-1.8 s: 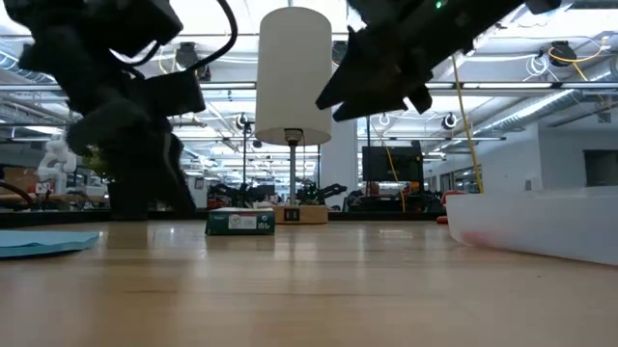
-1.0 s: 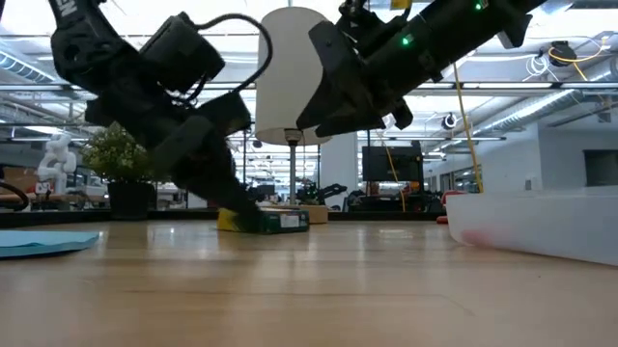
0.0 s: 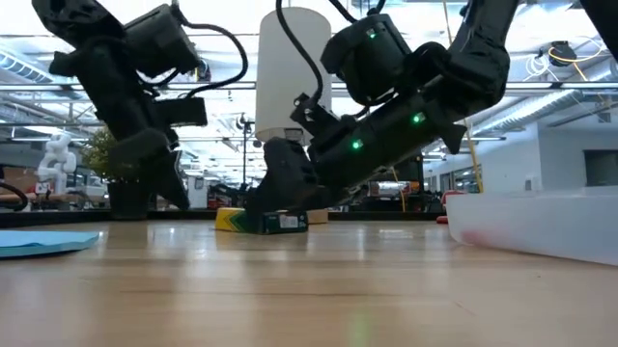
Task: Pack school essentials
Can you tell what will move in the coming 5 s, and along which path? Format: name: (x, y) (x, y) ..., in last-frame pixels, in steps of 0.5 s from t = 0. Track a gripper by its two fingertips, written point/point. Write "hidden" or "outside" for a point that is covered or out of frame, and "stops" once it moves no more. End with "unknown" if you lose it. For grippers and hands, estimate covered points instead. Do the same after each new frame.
yellow and green crayon box: (262, 221) (263, 221) (265, 221) (265, 221) (263, 221) (263, 221) (263, 221) (265, 220) (264, 213) (262, 199) (281, 152)
robot's left gripper: (188, 207)/(188, 208) (192, 216)/(192, 217) (202, 211)/(202, 211) (230, 233)/(230, 233) (249, 233)/(248, 233) (235, 227)/(234, 226) (205, 223)/(206, 224) (217, 229)/(217, 230) (217, 229)/(217, 230) (201, 221)/(200, 222) (187, 184)/(187, 184)
robot's right gripper: (252, 208)/(292, 207) (260, 178)/(300, 171) (268, 192)/(305, 198) (269, 200)/(307, 206) (266, 230)/(302, 227) (268, 229)/(300, 226) (268, 229)/(300, 225) (267, 227)/(299, 224) (265, 227)/(295, 224) (266, 222)/(294, 219) (281, 157)/(303, 162)

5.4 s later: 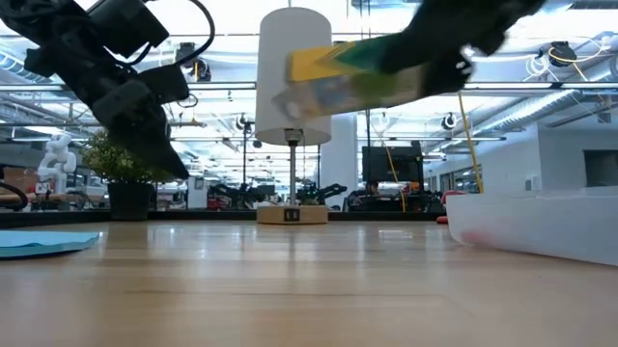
yellow and green crayon box: (352, 79) (529, 56) (574, 120) (571, 152) (563, 168) (559, 179) (559, 178) (557, 183) (553, 196) stops
robot's left gripper: (187, 178)/(186, 177) (196, 167)/(196, 166) (195, 166)/(195, 165) (196, 166)/(196, 164) (195, 165)/(195, 164) (198, 163)/(197, 161) (199, 162)/(198, 160) (202, 158)/(202, 156) stops
robot's right gripper: (377, 68)/(380, 101) (579, 29)/(523, 83) outside/(558, 104) outside/(535, 141) outside/(534, 166) outside/(530, 175) outside/(536, 156) outside/(540, 171) outside/(537, 169) outside/(555, 140) outside/(610, 168)

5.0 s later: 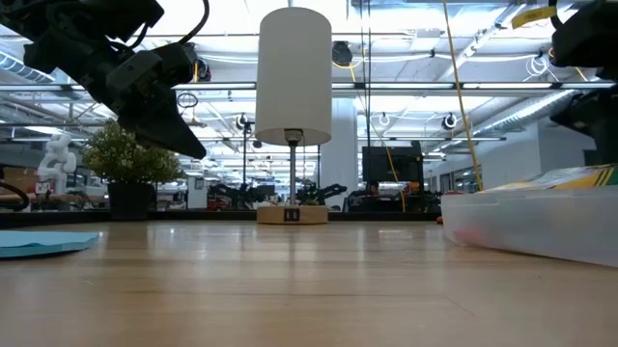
yellow and green crayon box: (552, 199) (543, 200) (536, 212) stops
blue sticky note pad: (39, 243) (39, 243) (39, 243) (39, 243) (39, 243) (48, 243) (71, 244) (90, 243) (113, 239) (122, 240) (121, 243)
robot's left gripper: (205, 155)/(205, 153) (209, 149)/(209, 147) (210, 148)/(210, 146) (168, 139)/(165, 135) (28, 165)/(19, 160) outside (65, 233)/(60, 232) (67, 230)/(62, 230) (84, 251)/(81, 251) stops
robot's right gripper: outside/(610, 168) outside (602, 184)/(602, 184) (528, 113)/(528, 113) (444, 42)/(444, 42) (280, 85)/(280, 85) (207, 193)/(197, 177) (184, 192)/(170, 168) (207, 227)/(186, 203) (200, 240)/(185, 213) (187, 251)/(181, 240)

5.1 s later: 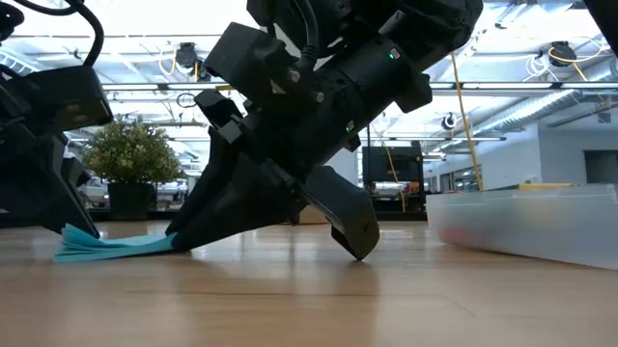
blue sticky note pad: (121, 244) (127, 238) (214, 179) (439, 54) (520, 143) (584, 214) stops
robot's left gripper: (87, 251)/(83, 251) (90, 245)/(86, 244) (118, 170)/(113, 167) (121, 143)/(116, 138) (128, 117)/(122, 110) (159, 111)/(156, 104) (177, 117)/(174, 111) (229, 67)/(227, 62) (237, 42)/(236, 38) (246, 59)/(246, 57) (245, 58)/(245, 55)
robot's right gripper: (185, 248)/(181, 242) (183, 246)/(182, 245) (231, 151)/(231, 151) outside outside outside outside (592, 28)/(574, 32) (475, 46)/(474, 46) (490, 81)/(490, 81) (494, 76)/(494, 76)

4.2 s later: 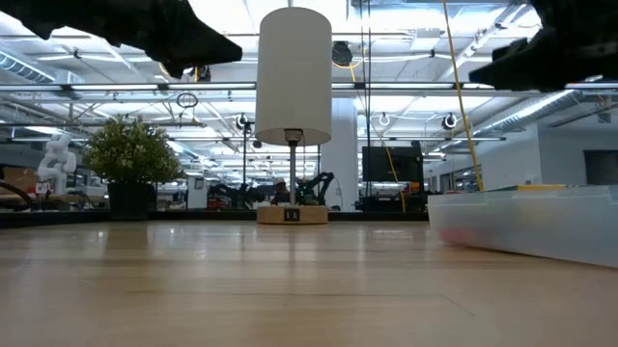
robot's left gripper: (241, 51)/(241, 49) (248, 59)/(247, 56) (244, 56)/(243, 53) (240, 66)/(239, 64) (219, 90)/(218, 88) (212, 92)/(211, 90) (180, 81)/(178, 78) (165, 58)/(165, 58) (141, 73)/(141, 73) (130, 93)/(130, 93) (140, 75)/(140, 75)
robot's right gripper: (471, 68)/(471, 68) (491, 85)/(491, 85) (494, 80)/(494, 80) (494, 69)/(494, 69) (490, 62)/(490, 62) (485, 68)/(485, 68) stops

